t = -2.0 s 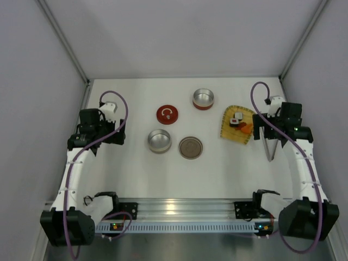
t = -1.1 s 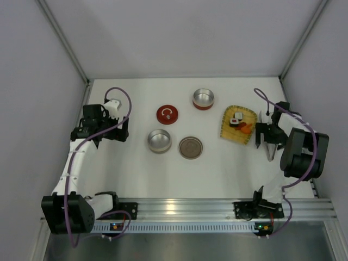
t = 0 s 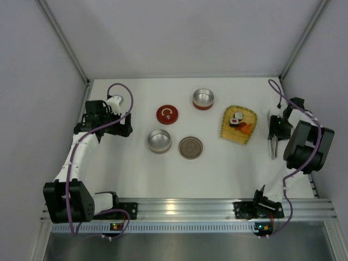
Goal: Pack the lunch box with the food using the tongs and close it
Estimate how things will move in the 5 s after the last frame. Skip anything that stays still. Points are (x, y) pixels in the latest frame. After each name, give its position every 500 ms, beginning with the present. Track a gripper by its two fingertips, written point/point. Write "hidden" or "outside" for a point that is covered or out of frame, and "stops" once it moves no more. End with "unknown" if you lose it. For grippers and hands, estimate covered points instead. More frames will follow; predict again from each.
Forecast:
metal tongs: (272, 134) (283, 115) (275, 114) (258, 119) (249, 123) (248, 126) (247, 125) (246, 124) (236, 120) (199, 121) (184, 132)
sushi roll with red centre: (234, 122) (234, 122) (234, 122) (234, 122) (234, 122) (234, 122) (234, 122) (233, 121) (218, 117) (174, 121) (160, 137)
robot's right gripper: (269, 139)/(277, 140) (280, 120)/(286, 119) (272, 117)/(279, 116) (249, 125)/(257, 123) (246, 127)/(254, 126) (245, 129)/(254, 128) (243, 130)/(252, 129) (244, 129)/(250, 128) (238, 124)/(242, 122) (200, 125)/(202, 121) (186, 137)/(187, 132)

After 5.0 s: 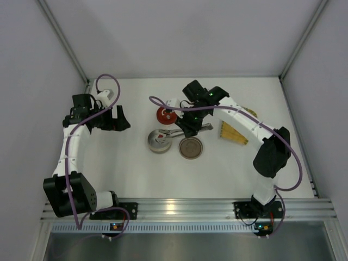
metal tongs: (184, 132) (180, 131) (177, 131) (176, 133) (176, 135) (175, 135) (175, 135) (175, 131) (204, 123) (243, 114) (250, 119)
sushi roll with red centre: (160, 137) (158, 136) (156, 136) (155, 136) stops
robot's right gripper: (186, 136)/(188, 132) (182, 135)/(183, 130) (180, 135)/(181, 131) (178, 137)/(180, 132) (179, 139)/(180, 134) (177, 139)/(179, 134) (176, 140)/(179, 133) (177, 136)/(179, 129) (189, 123)/(192, 116) (243, 116)/(249, 114) (250, 123)/(257, 122)

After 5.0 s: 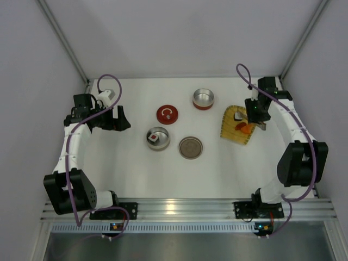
metal tongs: (250, 120) (248, 120) (248, 121) (247, 119) (245, 116) (228, 117) (187, 126) (178, 130) (179, 130) (179, 128) (179, 125)
sushi roll with pale centre: (238, 116) (237, 116) (237, 117) (236, 115) (233, 111) (213, 114) (165, 128) (157, 134) (158, 135) (160, 134) (162, 133)
robot's right gripper: (250, 123)/(257, 122) (246, 123)/(254, 122) (246, 123)/(255, 122) (245, 124)/(252, 124) (246, 123)/(250, 123) (225, 115)/(229, 113) (184, 127)/(186, 123) (180, 135)/(182, 131) (182, 135)/(183, 131) (181, 132)/(183, 128) (182, 129)/(183, 124)

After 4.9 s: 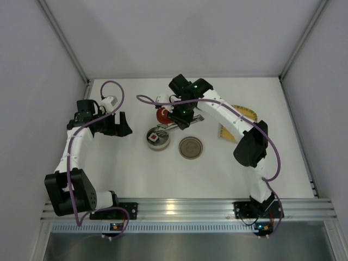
metal tongs: (179, 125) (179, 125) (179, 125) (179, 126) (180, 126) (181, 125) (181, 127) (184, 125) (193, 115) (202, 106) (231, 117)
sushi roll with pale centre: (162, 133) (162, 133) (162, 134) (162, 134) (162, 136) (164, 137) (164, 138) stops
robot's right gripper: (182, 128)/(183, 124) (181, 130)/(181, 125) (181, 128)/(182, 124) (182, 129)/(182, 124) (183, 130)/(183, 126) (183, 129)/(183, 124) (184, 131)/(184, 127) (184, 133)/(184, 126) (182, 131)/(182, 124) (201, 111)/(204, 106) (242, 115)/(246, 111)

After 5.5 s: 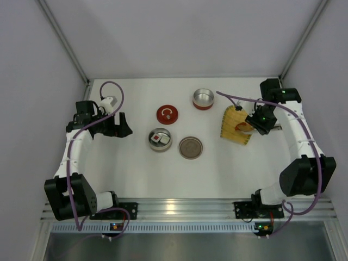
metal tongs: (259, 127) (259, 126) (259, 124) (259, 125) (258, 125) (258, 120) (259, 110) (258, 114) (257, 118) stops
orange food slice: (247, 129) (247, 129) (247, 129) (246, 128) (246, 127) (243, 121) (239, 111) (239, 115) (239, 120) stops
robot's right gripper: (262, 133)/(265, 129) (266, 138)/(269, 133) (266, 128)/(268, 123) (264, 132)/(267, 126) (264, 131)/(267, 125) (267, 130)/(270, 126) (265, 116)/(267, 113) (258, 114)/(260, 112) (257, 123)/(262, 117) stops

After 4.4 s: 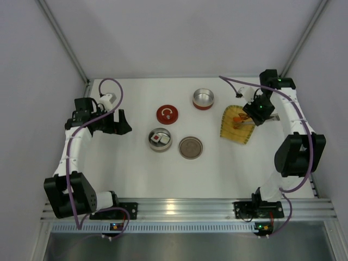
metal tongs: (256, 119) (254, 118) (255, 122) (254, 119) (253, 116) (247, 105) (229, 97) (218, 95) (214, 95) (216, 94) (245, 106)
orange food slice: (239, 120) (239, 119) (239, 117) (240, 117) (240, 117) (232, 104) (214, 95) (204, 92) (202, 91) (203, 98) (203, 101)
robot's right gripper: (257, 125)/(262, 119) (255, 124)/(259, 119) (260, 129)/(263, 125) (259, 127)/(261, 124) (257, 120)/(259, 116) (250, 108)/(252, 104) (228, 99)/(231, 96) (215, 98)/(217, 95) (214, 99)/(216, 96) (213, 100)/(218, 93) (245, 104)/(250, 99)

